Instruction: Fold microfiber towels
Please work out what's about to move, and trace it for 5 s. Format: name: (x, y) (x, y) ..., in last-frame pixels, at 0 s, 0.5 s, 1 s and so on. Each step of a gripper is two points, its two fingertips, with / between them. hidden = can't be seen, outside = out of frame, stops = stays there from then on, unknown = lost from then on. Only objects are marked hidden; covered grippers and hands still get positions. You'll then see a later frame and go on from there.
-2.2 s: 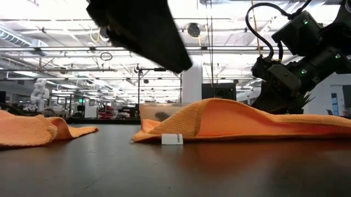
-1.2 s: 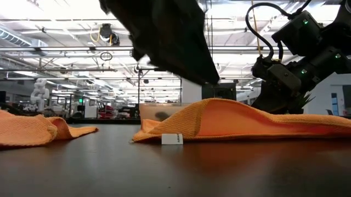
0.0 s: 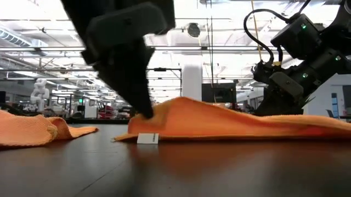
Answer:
orange microfiber towel with white tag: (228, 124) (229, 125) (229, 125) (229, 125) (229, 125) (230, 125) (235, 121) (240, 117) (244, 111) (243, 109) (238, 102)
left gripper: (152, 117)/(148, 118) (114, 126)/(109, 127) (173, 107)/(169, 109) (234, 70)/(228, 74) (247, 74)/(239, 83) (250, 78)/(241, 86) (251, 76)/(241, 86) (252, 73)/(241, 86) (254, 69)/(237, 79) (254, 68)/(245, 70) (249, 55)/(241, 57)
right gripper: (250, 119)/(253, 121) (248, 119)/(252, 121) (241, 108)/(245, 110) (261, 104)/(266, 106) (274, 120)/(282, 122) (267, 117)/(273, 119) (257, 97)/(262, 99) (247, 76)/(251, 79) (245, 61)/(249, 64) (246, 59)/(250, 62) (255, 65)/(261, 69)

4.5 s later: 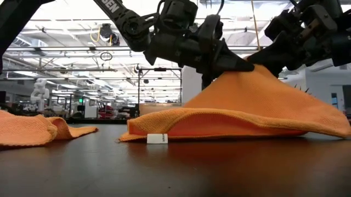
orange microfiber towel with white tag: (243, 109) (238, 102) (233, 94) (228, 86) (230, 73) (230, 71) (227, 70) (223, 67) (228, 50) (216, 40) (188, 51)
left gripper: (254, 68)/(245, 70) (249, 55)/(241, 57) (243, 42)/(237, 44) (238, 29)/(233, 31) (233, 11)/(228, 13) (229, 9)/(224, 12) (227, 10)/(222, 12) (224, 8)/(219, 10) (215, 0)/(211, 0) outside outside
right gripper: (246, 59)/(250, 62) (255, 65)/(261, 69) (264, 72)/(273, 75) (273, 78)/(285, 81) (280, 45)/(287, 51) (282, 51)/(285, 54) (277, 50)/(281, 54) (272, 48)/(276, 51) (291, 0)/(295, 2) outside outside

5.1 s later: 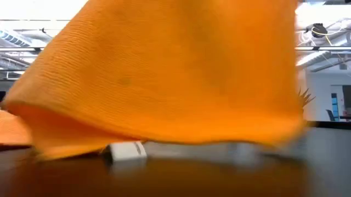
orange microfiber towel with white tag: (181, 55) (216, 77) (245, 98) (230, 112) (230, 112) (223, 108) (215, 105) (201, 91) (250, 55) (226, 73) (189, 100)
left gripper: outside outside (208, 7)/(186, 14) (213, 57)/(190, 72) (237, 97)/(202, 118) (229, 110)/(205, 124) (220, 123)/(208, 130) (186, 25)/(180, 26) outside outside (106, 24)/(104, 26)
right gripper: outside outside (229, 3)/(233, 3) (199, 23)/(203, 27) (199, 23)/(203, 27) (197, 15)/(201, 19) (196, 7)/(200, 11) (221, 1)/(226, 2) outside outside (235, 6)/(240, 6)

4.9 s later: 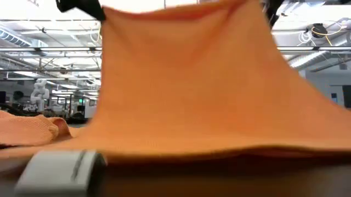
orange microfiber towel with white tag: (189, 99) (188, 105) (187, 110) (188, 109) (190, 107) (193, 104) (192, 105) (190, 109) (193, 110) (192, 113) (191, 115)
left gripper: (105, 19)/(103, 21) (110, 45)/(108, 47) (114, 68)/(112, 69) (112, 74)/(109, 76) (109, 74)/(106, 76) (110, 62)/(108, 65) (109, 61)/(107, 63) (106, 71)/(104, 73) (95, 81)/(92, 83) (82, 93)/(79, 95) (69, 105)/(65, 107)
right gripper: (237, 0)/(241, 0) (230, 29)/(234, 31) (229, 53)/(233, 57) (254, 59)/(258, 62) (276, 59)/(280, 62) (286, 57)/(290, 61) (265, 57)/(269, 61) (266, 65)/(270, 68) (285, 70)/(289, 73) (298, 76)/(303, 81) (310, 83)/(315, 89)

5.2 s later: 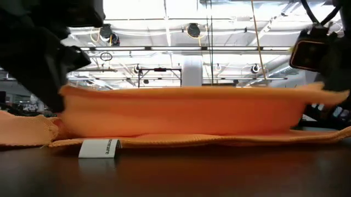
orange microfiber towel with white tag: (191, 117) (184, 125) (192, 131) (192, 131) (192, 131) (192, 131) (192, 131) (199, 127) (205, 120) (204, 116) (197, 117)
left gripper: (64, 110)/(60, 112) (58, 89)/(69, 85) (55, 73)/(65, 68) (114, 58)/(119, 60) (173, 43)/(174, 53) (212, 38)/(209, 51) (220, 46)/(215, 58) (222, 54)/(215, 67) (223, 59)/(212, 73) (220, 63)/(212, 71) (217, 66)/(211, 69)
right gripper: (315, 86)/(320, 92) (328, 108)/(309, 117) (347, 100)/(324, 103) (314, 108)/(302, 111) (281, 117)/(281, 120) (260, 122)/(266, 125) (257, 122)/(261, 125) (243, 102)/(247, 105) (223, 77)/(227, 80) (212, 62)/(216, 66) (216, 64)/(222, 65)

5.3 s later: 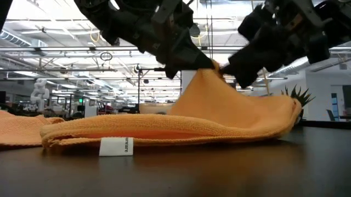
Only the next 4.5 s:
orange microfiber towel with white tag: (192, 119) (192, 111) (189, 110) (195, 107) (206, 101) (207, 105) (202, 107) (204, 108) (195, 111) (182, 115)
left gripper: (215, 67)/(211, 69) (214, 52)/(209, 55) (209, 48)/(204, 51) (208, 44)/(203, 46) (205, 40)/(201, 42) (197, 57)/(193, 59) (189, 70)/(186, 71) (185, 78)/(182, 79) (171, 87)/(168, 88) (156, 95)/(152, 96)
right gripper: (220, 70)/(229, 68) (239, 88)/(245, 93) (260, 95)/(266, 99) (267, 81)/(272, 84) (271, 46)/(275, 50) (263, 67)/(267, 69) (246, 71)/(250, 73) (241, 72)/(245, 74) (235, 83)/(238, 87) (223, 99)/(227, 102)

